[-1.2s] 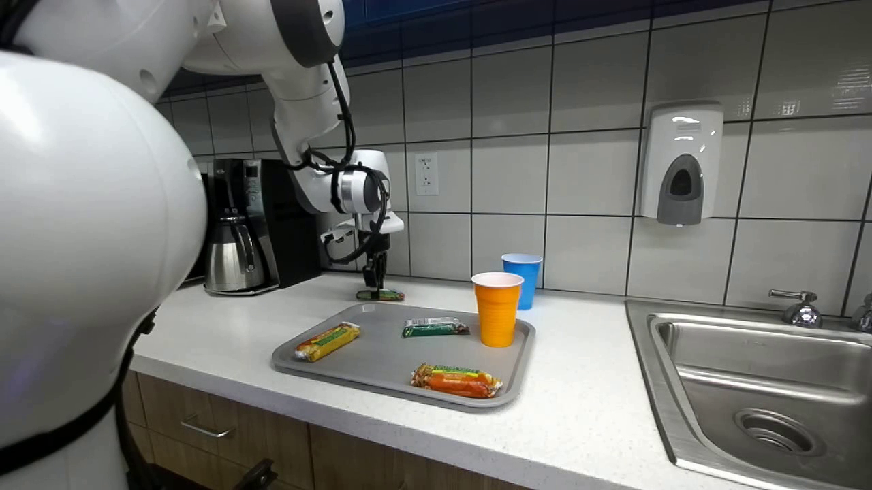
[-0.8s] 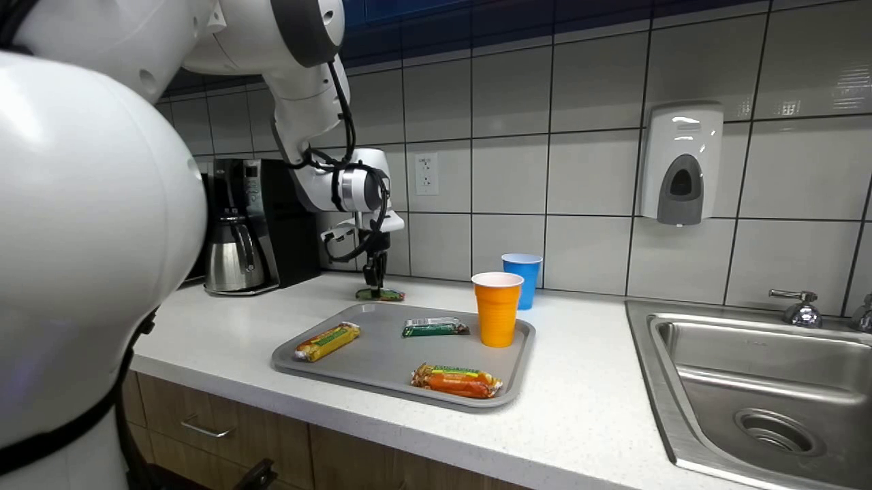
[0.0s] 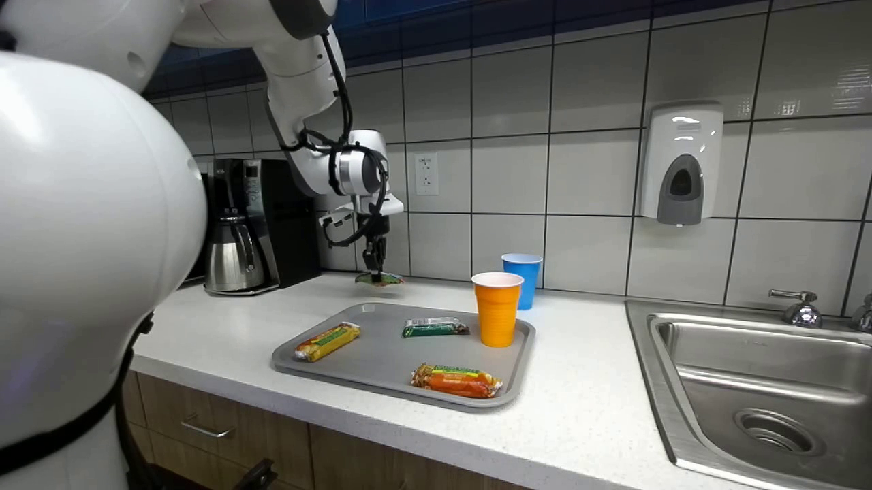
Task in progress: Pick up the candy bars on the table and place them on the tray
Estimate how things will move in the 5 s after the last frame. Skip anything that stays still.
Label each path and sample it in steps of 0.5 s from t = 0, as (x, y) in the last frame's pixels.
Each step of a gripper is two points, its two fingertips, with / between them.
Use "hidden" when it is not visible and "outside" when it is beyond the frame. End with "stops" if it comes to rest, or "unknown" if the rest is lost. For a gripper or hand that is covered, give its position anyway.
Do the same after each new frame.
green wrapped granola bar: (379, 279) (374, 276) (370, 286) (370, 302) (373, 313) stops
gripper: (378, 281)/(379, 278) (372, 277)/(373, 274) (368, 287)/(369, 284) (369, 306)/(370, 303) (372, 314)/(375, 309) (370, 312)/(377, 302) (366, 292)/(368, 281) (366, 274)/(354, 265) (381, 273)/(359, 268) stops

